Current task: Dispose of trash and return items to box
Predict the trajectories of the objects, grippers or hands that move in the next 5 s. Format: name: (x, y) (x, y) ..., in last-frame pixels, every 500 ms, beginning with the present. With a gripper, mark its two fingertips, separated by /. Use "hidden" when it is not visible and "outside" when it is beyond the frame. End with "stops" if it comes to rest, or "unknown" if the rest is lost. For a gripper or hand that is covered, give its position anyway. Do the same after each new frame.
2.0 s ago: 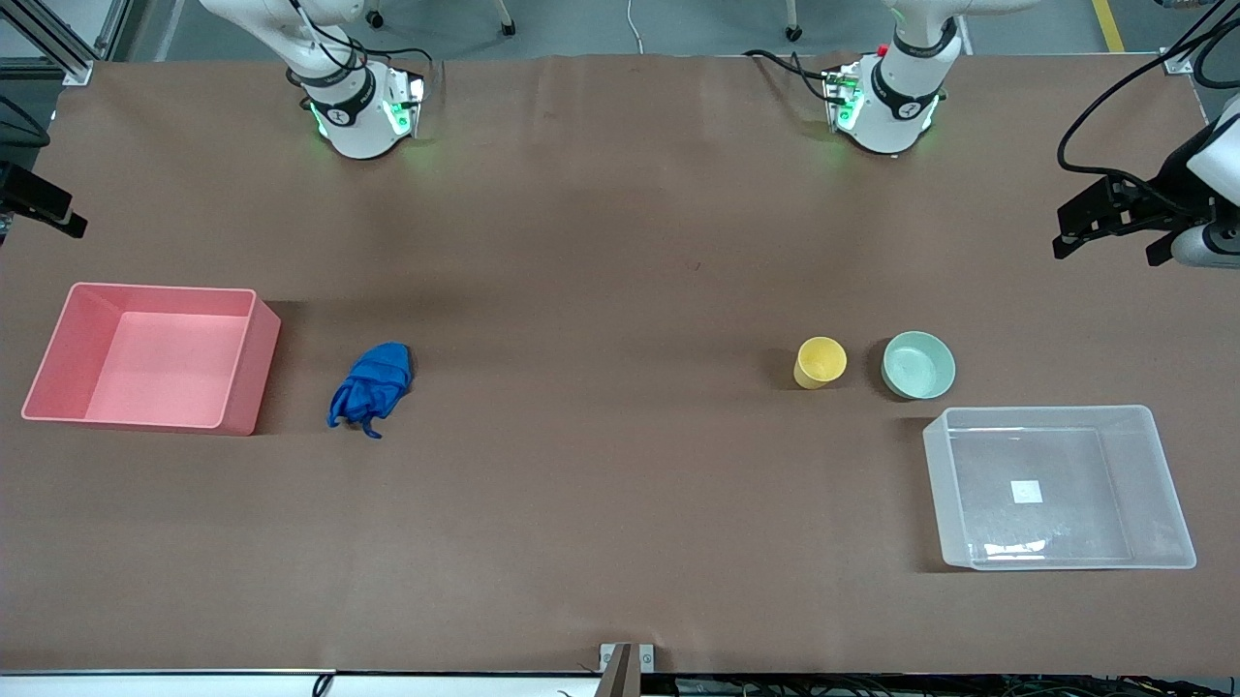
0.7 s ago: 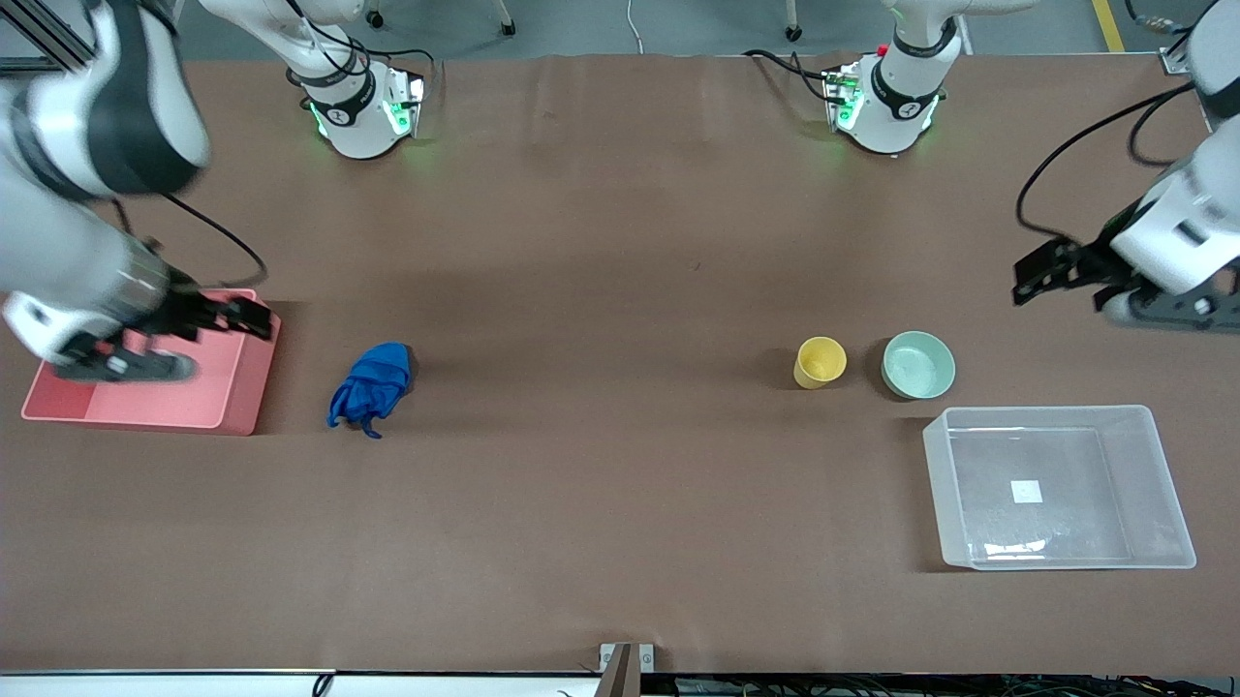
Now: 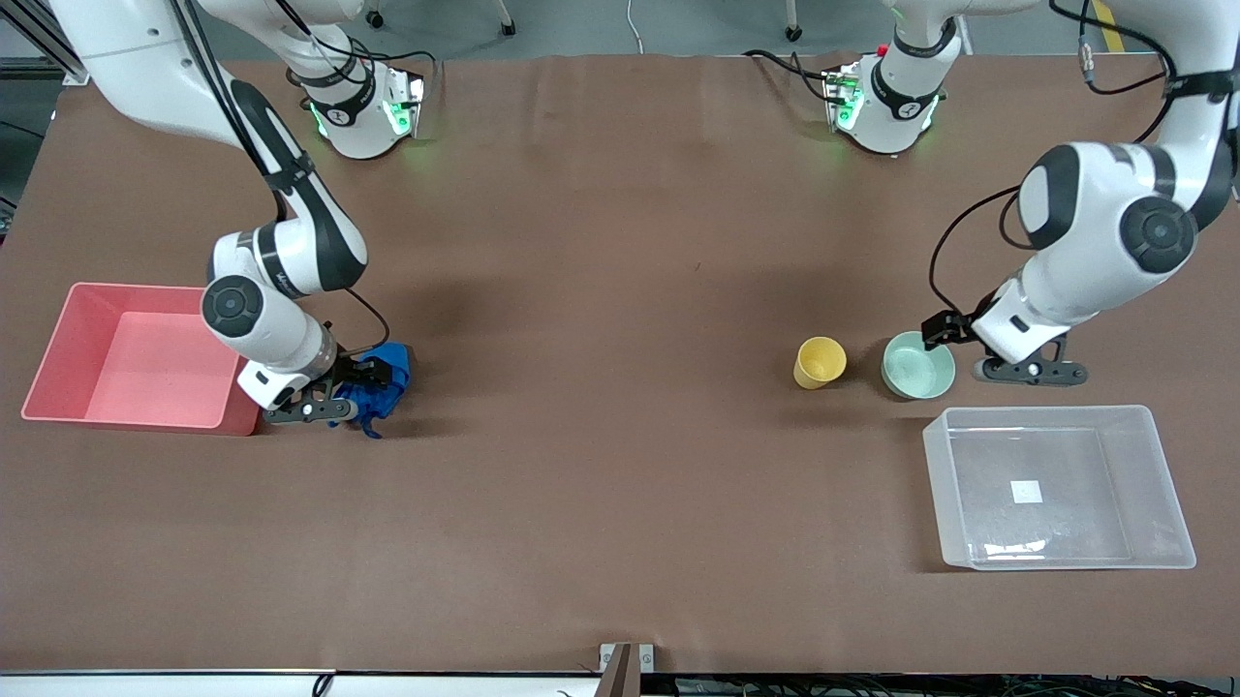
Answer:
blue cloth: (372, 385) (372, 385) (369, 382) (325, 354) (233, 334) (169, 347) (199, 360) stops
mint green bowl: (918, 364) (918, 364) (918, 364) (915, 366) (928, 372) (960, 384) (1006, 452) (1036, 482) (1021, 490) (1007, 491) (1004, 492)
robot's left gripper: (930, 345)/(985, 348) (914, 363)/(963, 365) (912, 373)/(957, 373) (920, 373)/(943, 373) (944, 371)/(945, 371) (988, 387)/(990, 387) (1037, 458)/(1039, 458) (1068, 488)/(1070, 488) (1046, 493)/(1047, 493) (1029, 495)/(1045, 495) (1039, 505)/(1097, 506)
robot's right gripper: (328, 389)/(380, 384) (347, 391)/(391, 387) (362, 390)/(375, 389) (322, 359)/(334, 359) (150, 328)/(164, 326) (140, 352)/(150, 350) (180, 364)/(202, 361) (109, 342)/(169, 338) (67, 273)/(139, 283) outside/(59, 235) outside/(65, 233)

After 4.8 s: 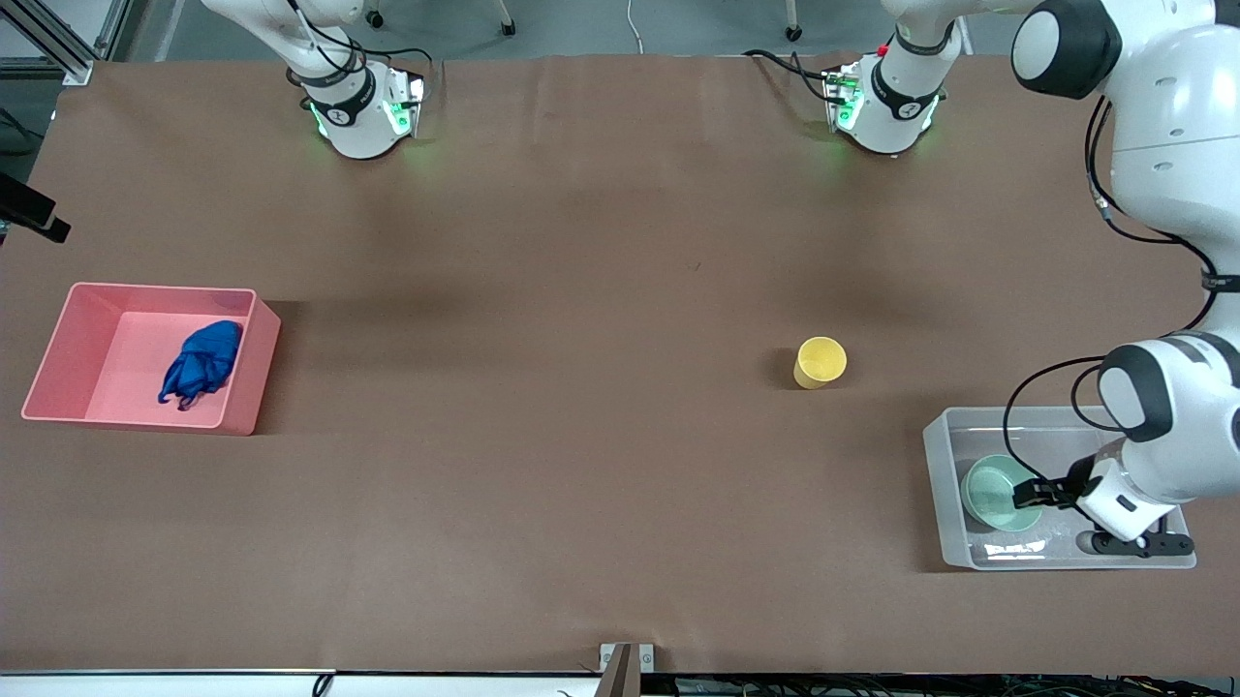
robot's left gripper: (1019, 504)/(1058, 504) (1061, 471)/(1131, 476) (1062, 364)/(1140, 373) (1025, 295)/(1101, 304) (925, 293)/(991, 302) (867, 331)/(921, 340) (830, 348)/(879, 359) (836, 357)/(862, 363) (831, 363)/(863, 371) (831, 369)/(864, 377) (800, 362)/(829, 368)

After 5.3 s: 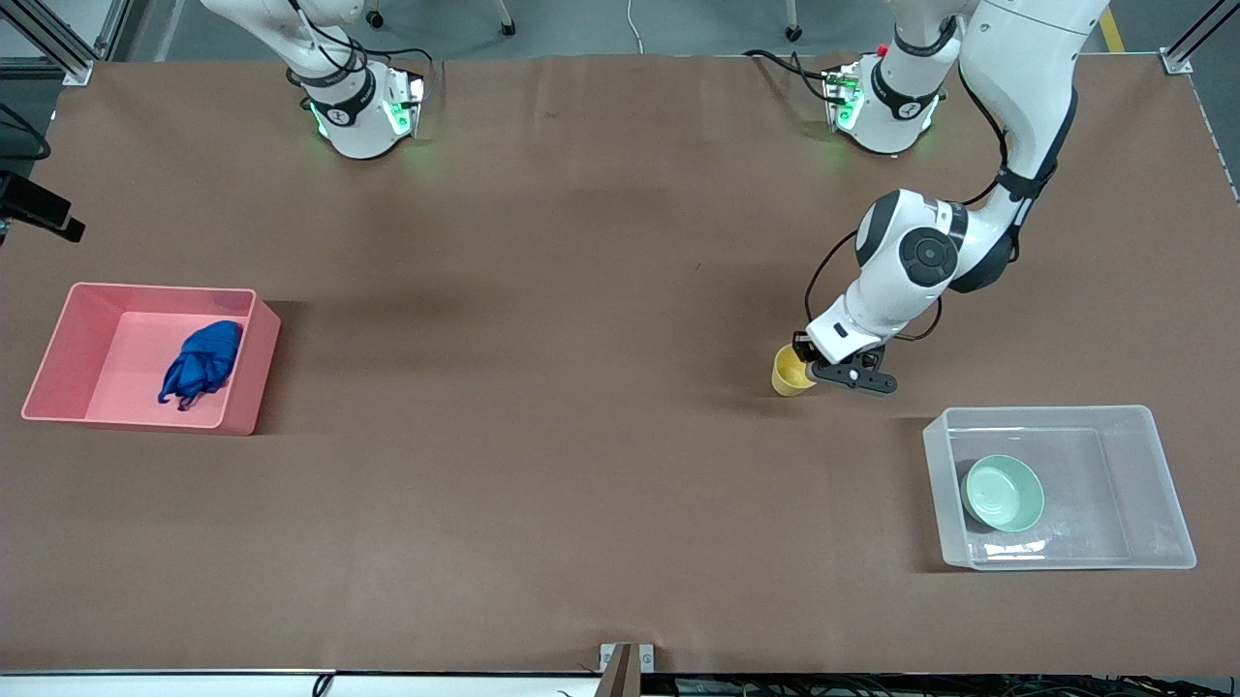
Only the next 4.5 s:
yellow cup: (796, 370) (856, 397) (914, 424) (961, 444) (1008, 465) (1019, 475) stops
robot's left gripper: (807, 368)/(816, 370) (834, 399)/(835, 399) (960, 439)/(962, 439) (1066, 470)/(1068, 471) (1044, 478)/(1046, 478) (1042, 485)/(1072, 491) (1108, 431)/(1181, 446) (1109, 310)/(1191, 320) (1105, 251)/(1192, 258) (1092, 235)/(1181, 240)

